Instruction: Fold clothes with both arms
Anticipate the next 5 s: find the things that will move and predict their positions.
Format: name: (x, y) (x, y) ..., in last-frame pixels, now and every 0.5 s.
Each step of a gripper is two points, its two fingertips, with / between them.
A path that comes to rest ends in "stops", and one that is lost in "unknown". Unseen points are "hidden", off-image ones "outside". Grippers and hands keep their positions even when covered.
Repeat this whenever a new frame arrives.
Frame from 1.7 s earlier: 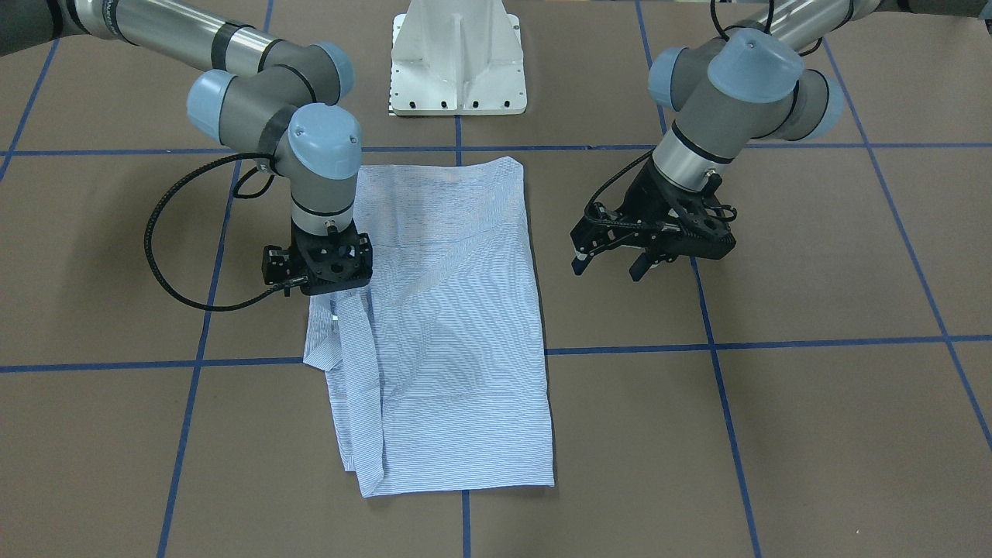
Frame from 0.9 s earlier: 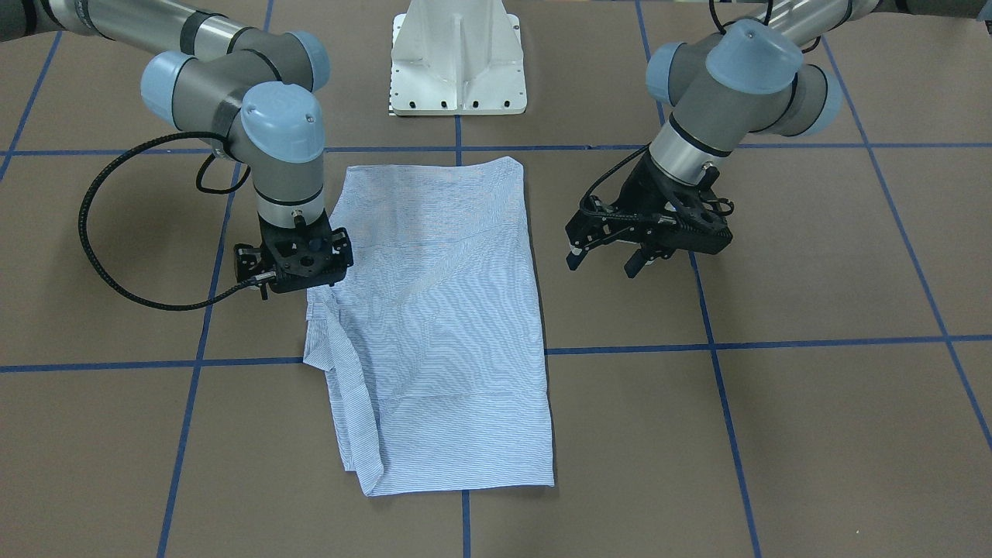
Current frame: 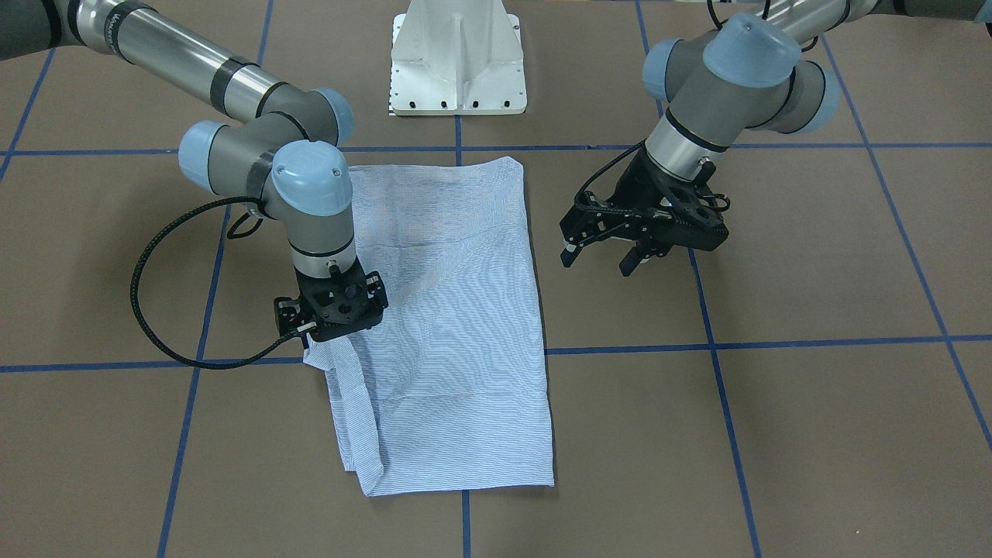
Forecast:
robot's left gripper: (621, 273)/(567, 264) (616, 273)/(562, 263) (610, 272)/(555, 261) (607, 270)/(551, 258) (607, 259)/(551, 246) (623, 230)/(571, 217) (579, 190)/(533, 184) (534, 150)/(492, 150) (526, 155)/(487, 157) (522, 163)/(492, 165) (517, 171)/(501, 173)
robot's right gripper: (364, 326)/(308, 343) (340, 343)/(282, 361) (279, 372)/(216, 392) (225, 387)/(156, 408) (207, 338)/(137, 360) (236, 256)/(173, 271) (306, 203)/(251, 214) (334, 188)/(282, 197) (339, 184)/(288, 193) stops

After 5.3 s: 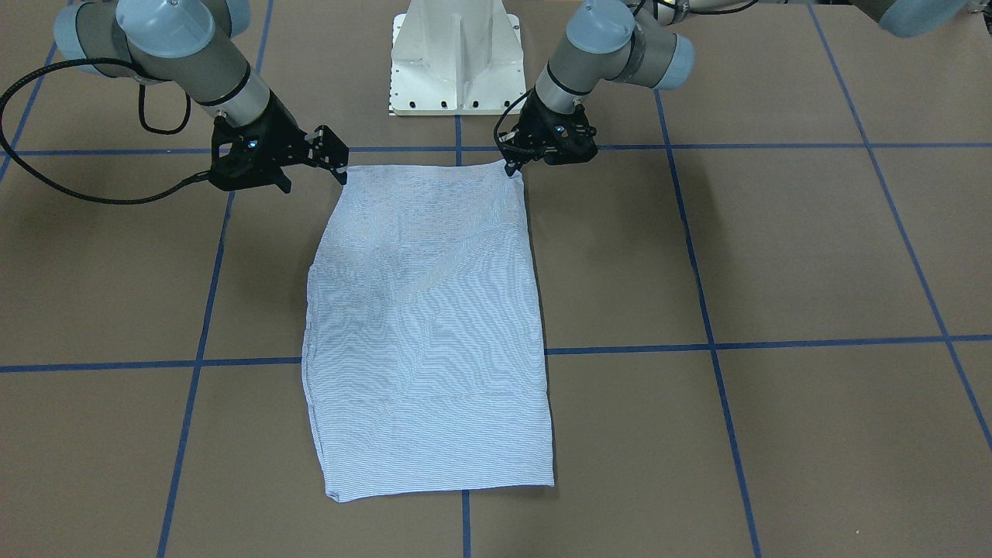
robot's right gripper: (344, 181)/(293, 189) (373, 174)/(324, 175) (400, 169)/(356, 156) (399, 171)/(357, 152) (395, 171)/(354, 150) (394, 176)/(354, 155) (394, 184)/(355, 162) stops

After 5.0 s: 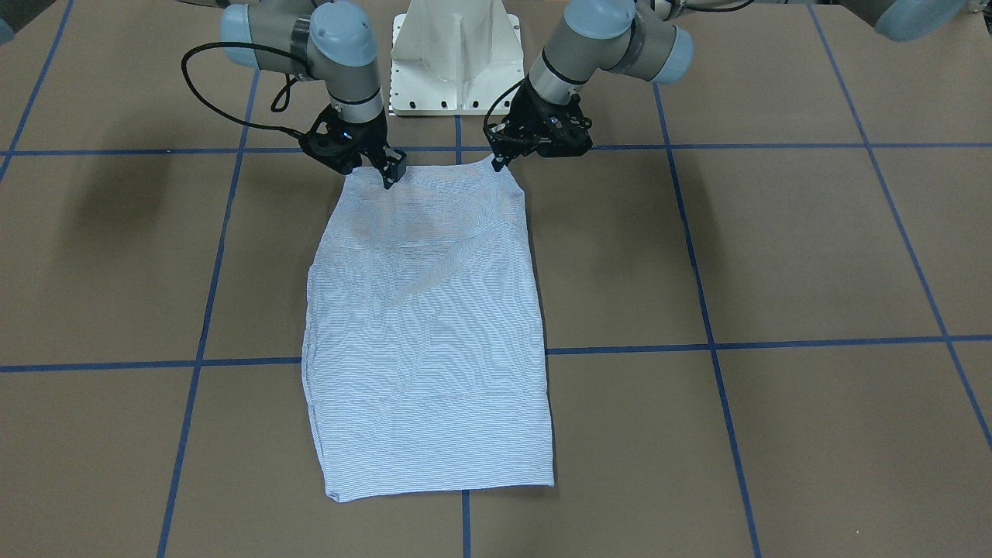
light blue striped shirt: (429, 324) (428, 321) (427, 318) (426, 306) (425, 283) (431, 244) (437, 204) (439, 205) (439, 226) (440, 253) (443, 262)
robot's left gripper: (496, 169)/(495, 169) (496, 169)/(496, 169) (494, 166)/(494, 166) (494, 152)/(493, 152) (500, 119)/(499, 119) (503, 71)/(502, 71) (508, 33)/(507, 33) (512, 54)/(511, 54) (531, 134)/(530, 134) (536, 205)/(535, 205) (536, 238)/(536, 239)
robot's right gripper: (391, 186)/(356, 166) (377, 182)/(371, 178) (379, 176)/(377, 175) (383, 158)/(380, 157) (387, 119)/(385, 118) (393, 74)/(390, 74) (391, 58)/(389, 57) (386, 83)/(384, 82) (381, 151)/(378, 150) (383, 222)/(380, 221) (388, 260)/(385, 259)

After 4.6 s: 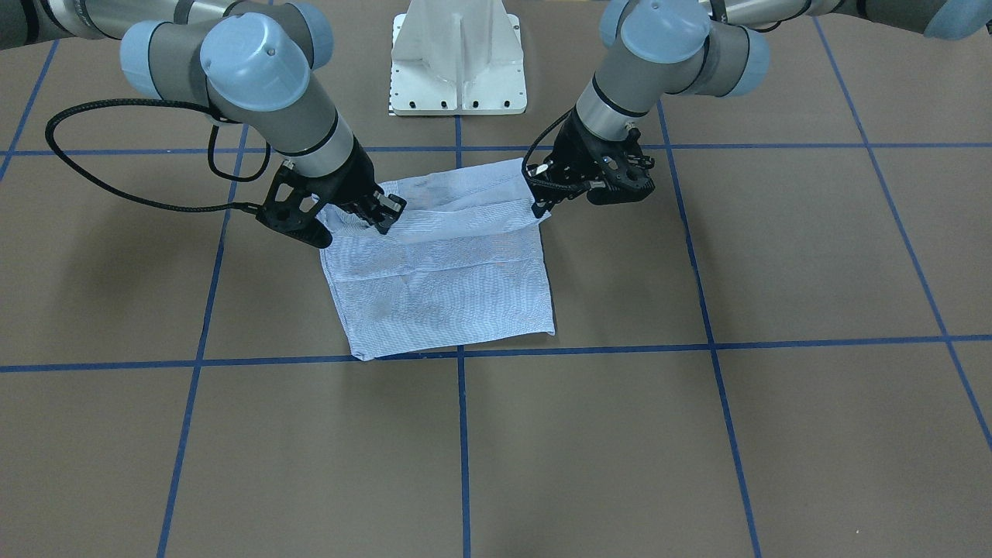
light blue striped shirt: (440, 256) (443, 263) (446, 269) (444, 277) (441, 284) stops
robot's left gripper: (537, 211)/(536, 211) (537, 241)/(536, 241) (541, 258)/(540, 258) (540, 275)/(539, 275) (544, 279)/(541, 280) (579, 287)/(544, 295) (618, 274)/(570, 279) (695, 254)/(642, 251) (847, 237)/(784, 226) (988, 204)/(919, 188) outside/(961, 190)
robot's right gripper: (384, 227)/(381, 226) (390, 265)/(386, 264) (398, 305)/(395, 304) (408, 319)/(405, 318) (413, 331)/(403, 328) (424, 345)/(374, 327) (380, 345)/(322, 331) (236, 320)/(166, 317) (71, 297)/outside outside outside

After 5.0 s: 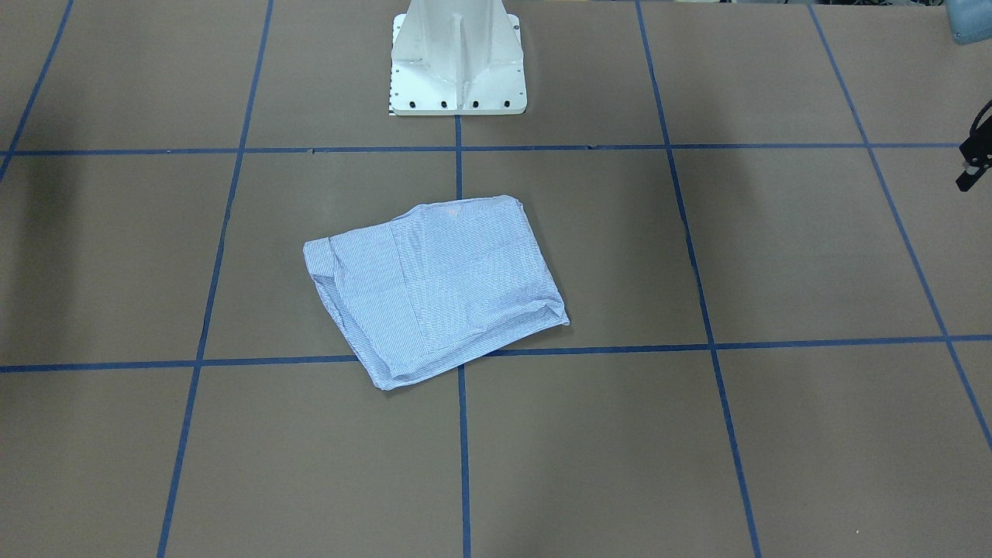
robot's left gripper: outside/(961, 189) outside outside outside outside outside outside outside outside stops

